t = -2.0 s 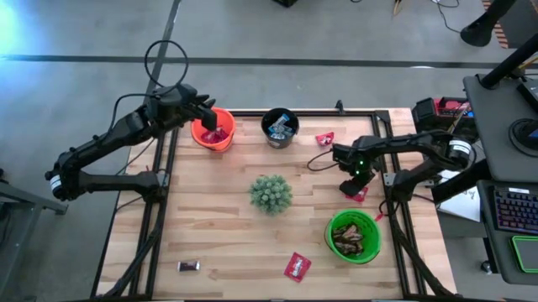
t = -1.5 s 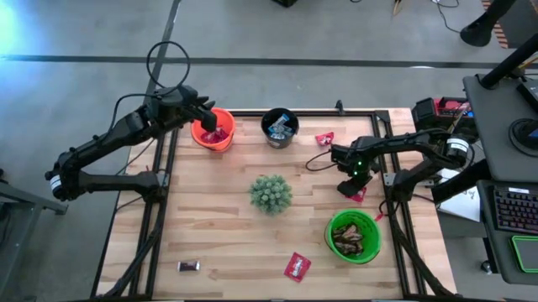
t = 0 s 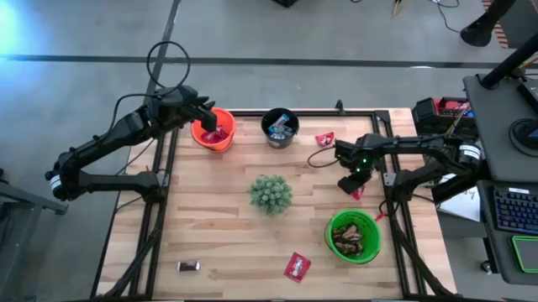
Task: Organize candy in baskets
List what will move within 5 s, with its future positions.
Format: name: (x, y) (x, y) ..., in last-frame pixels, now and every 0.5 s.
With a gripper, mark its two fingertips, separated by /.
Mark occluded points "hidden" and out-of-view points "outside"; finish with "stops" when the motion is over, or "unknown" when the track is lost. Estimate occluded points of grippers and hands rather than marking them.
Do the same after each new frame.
red candy packet: (356, 190) (349, 184) (322, 154) (292, 133) (262, 119) (247, 113) (244, 111) (240, 109) (238, 109) (237, 111) (225, 117)
robot's left gripper: (210, 98)/(215, 101) (210, 98)/(215, 101) (207, 92)/(214, 97) (208, 100)/(214, 106) (209, 103)/(214, 106) (220, 102)/(223, 105) (228, 106)/(230, 110) (236, 105)/(238, 109) (238, 108)/(238, 109) (237, 108)/(237, 108) (229, 111)/(229, 111)
robot's right gripper: (357, 187)/(357, 187) (349, 181)/(349, 181) (328, 154)/(328, 154) (298, 134)/(298, 134) (266, 118)/(266, 118) (247, 109)/(247, 108) (243, 108)/(243, 108) (242, 107)/(242, 107) (242, 108)/(242, 108) (241, 108)/(241, 108) (244, 111)/(246, 105)

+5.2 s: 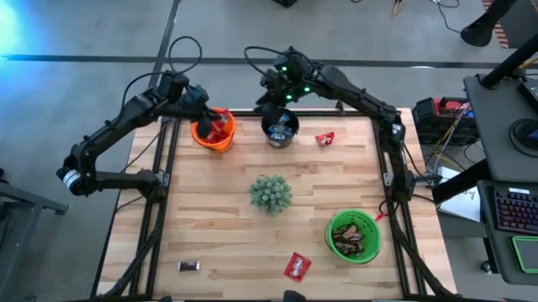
red candy packet: (220, 119) (211, 126) (211, 130) (213, 134) stops
robot's left gripper: (221, 116)/(221, 116) (212, 121)/(212, 121) (207, 120)/(208, 121) (206, 118)/(209, 123) (205, 118)/(209, 123) (206, 118)/(209, 124) (204, 121)/(206, 127) (201, 124)/(204, 130) stops
robot's right gripper: (253, 110)/(256, 104) (297, 112)/(300, 105) (303, 112)/(306, 105) (307, 105)/(311, 98) (307, 110)/(313, 104) (316, 126)/(322, 121) (316, 133)/(323, 130) (312, 131)/(319, 128) (321, 141)/(328, 139) stops

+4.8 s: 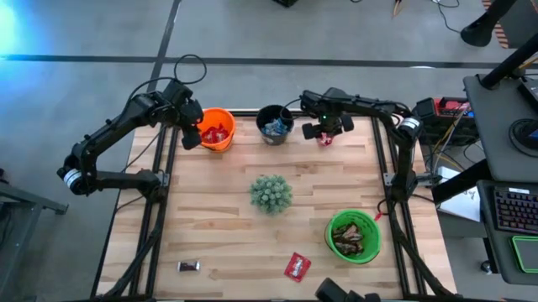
crumpled red candy packet: (324, 138) (324, 138) (326, 140) hidden hidden hidden hidden hidden (260, 104) (245, 104) (241, 102)
robot's left gripper: (198, 124)/(200, 130) (197, 125)/(199, 132) (197, 125)/(199, 131) (194, 124)/(197, 130) (193, 123)/(196, 129) (203, 123)/(205, 129) (227, 110)/(228, 116) (233, 97)/(233, 102) (230, 88)/(231, 94) (234, 93)/(236, 97) (234, 96)/(235, 100)
robot's right gripper: (323, 138)/(330, 136) (321, 139)/(329, 138) (324, 143)/(330, 143) (328, 141)/(329, 141) (330, 125)/(330, 125) (314, 117)/(315, 117) (299, 115)/(299, 115) (282, 108)/(282, 108) (259, 111)/(259, 111) (245, 108)/(246, 108) (243, 108)/(243, 108)

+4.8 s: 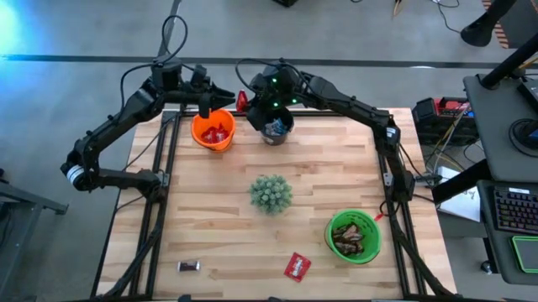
crumpled red candy packet: (242, 102) (240, 102) (240, 102) (240, 102) (240, 101) (231, 106) (221, 112) (217, 121) (214, 132) stops
robot's left gripper: (235, 96)/(236, 100) (233, 96)/(235, 100) (239, 101)/(241, 104) (242, 100)/(242, 103) (243, 99)/(243, 99) (242, 99)/(242, 100) (227, 108)/(227, 109) (206, 109)/(206, 110) (211, 114)/(211, 114) (208, 113)/(211, 118) (207, 115)/(210, 121)
robot's right gripper: (243, 108)/(243, 107) (242, 109)/(242, 109) (241, 109)/(242, 108) (242, 109)/(242, 109) (242, 109)/(242, 108) (241, 112)/(243, 107) (254, 120)/(257, 112) (268, 130)/(271, 122) (269, 131)/(272, 123) (273, 134)/(276, 126) (290, 153)/(291, 144)

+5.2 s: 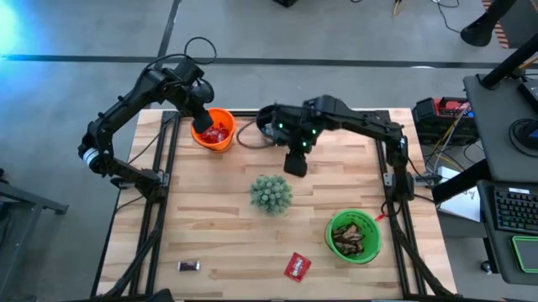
robot's right gripper: (289, 165)/(291, 156) (287, 192)/(291, 183) (288, 220)/(296, 213) (288, 250)/(298, 245) (289, 260)/(299, 255) (286, 262)/(296, 258) (277, 269)/(287, 267) (281, 271)/(291, 271) (286, 269)/(296, 270) (294, 269)/(304, 270) (293, 268)/(303, 269)

